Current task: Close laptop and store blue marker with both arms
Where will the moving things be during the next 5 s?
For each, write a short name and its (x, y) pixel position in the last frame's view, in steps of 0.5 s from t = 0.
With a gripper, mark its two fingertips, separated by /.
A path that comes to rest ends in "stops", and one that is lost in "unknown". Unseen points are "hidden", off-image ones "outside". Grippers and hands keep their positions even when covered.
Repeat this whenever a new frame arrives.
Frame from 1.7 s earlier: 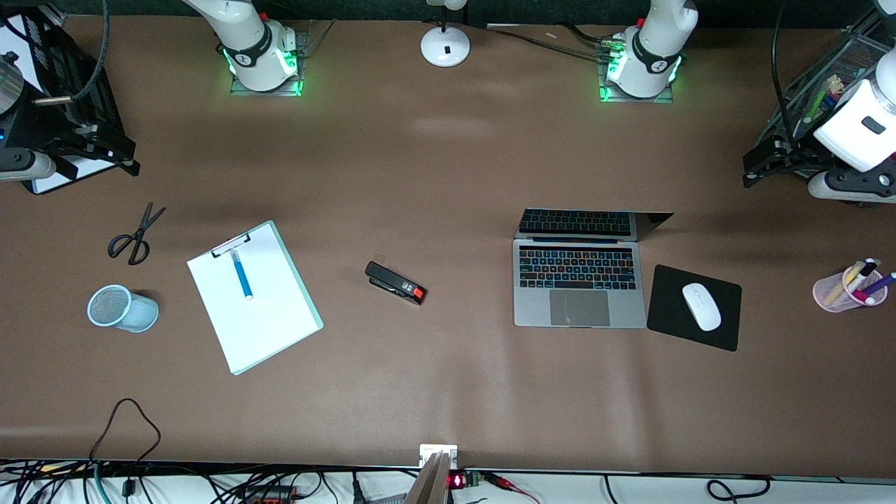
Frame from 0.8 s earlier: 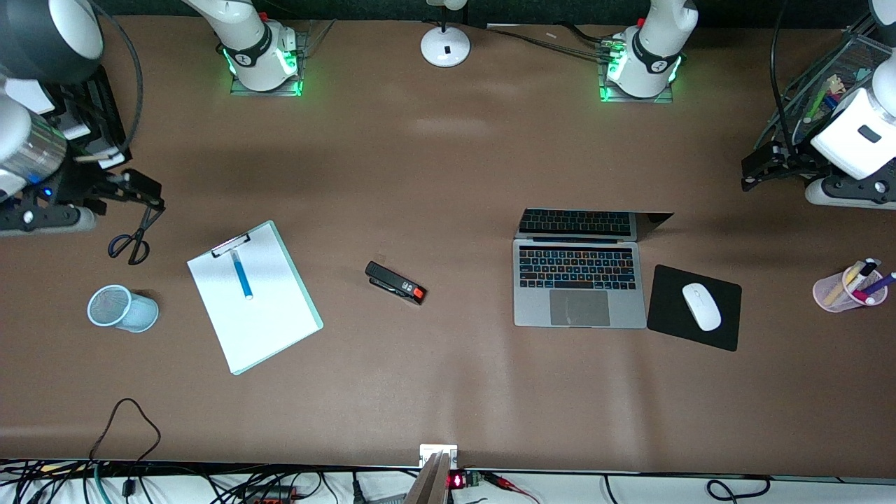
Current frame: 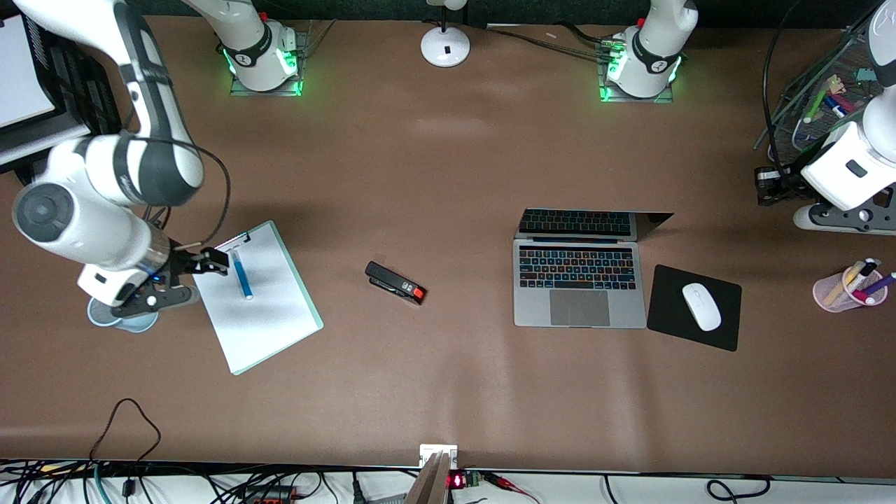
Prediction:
blue marker: (242, 274) (242, 274) (242, 274) (242, 274) (242, 274) (240, 277) (189, 284) (124, 303) (67, 313) (81, 313) (102, 312)
robot's left gripper: (756, 202)/(763, 202) (714, 185)/(715, 185) (653, 184)/(653, 184) (586, 185)/(586, 185) (587, 214)/(587, 214) (586, 250)/(587, 250) (589, 291)/(589, 291) (582, 312)/(582, 312) (577, 316)/(577, 316) (581, 318)/(582, 318) (614, 294)/(615, 294)
robot's right gripper: (173, 281)/(217, 271) (212, 296)/(245, 283) (233, 293)/(249, 285) (235, 292)/(248, 286) (236, 294)/(248, 289) (239, 297)/(245, 294) (195, 313)/(203, 309) (123, 312)/(131, 305) (70, 318)/(78, 309) (72, 311)/(79, 303) (99, 318)/(105, 310)

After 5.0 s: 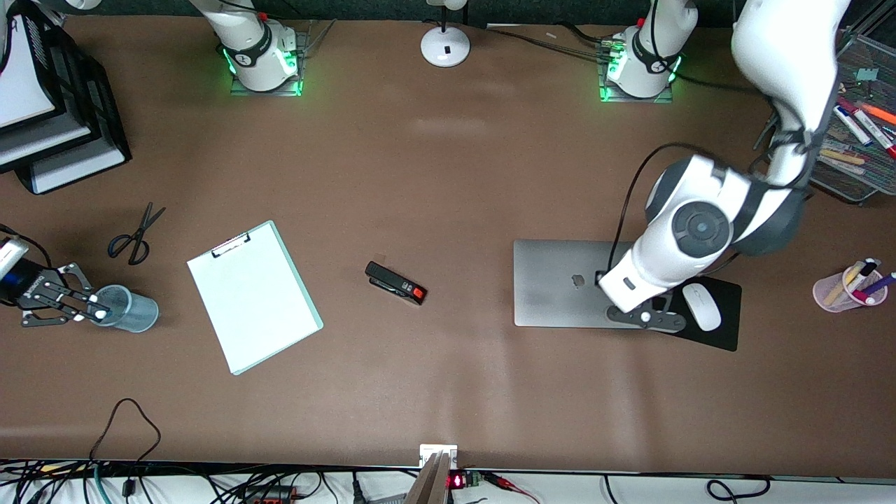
blue marker: (102, 312) (109, 310) (116, 307) (123, 305) stops
robot's left gripper: (613, 295)/(614, 295) (664, 260)/(684, 263) (695, 216)/(754, 224) (744, 225)/(800, 232) (741, 205)/(798, 211) stops
robot's right gripper: (99, 318)/(104, 310) (91, 319)/(104, 302) (41, 315)/(73, 275) (54, 299)/(97, 267) (81, 231)/(132, 221) (63, 171)/(121, 169) (53, 165)/(111, 165) (50, 169)/(109, 168) (52, 157)/(108, 159) stops

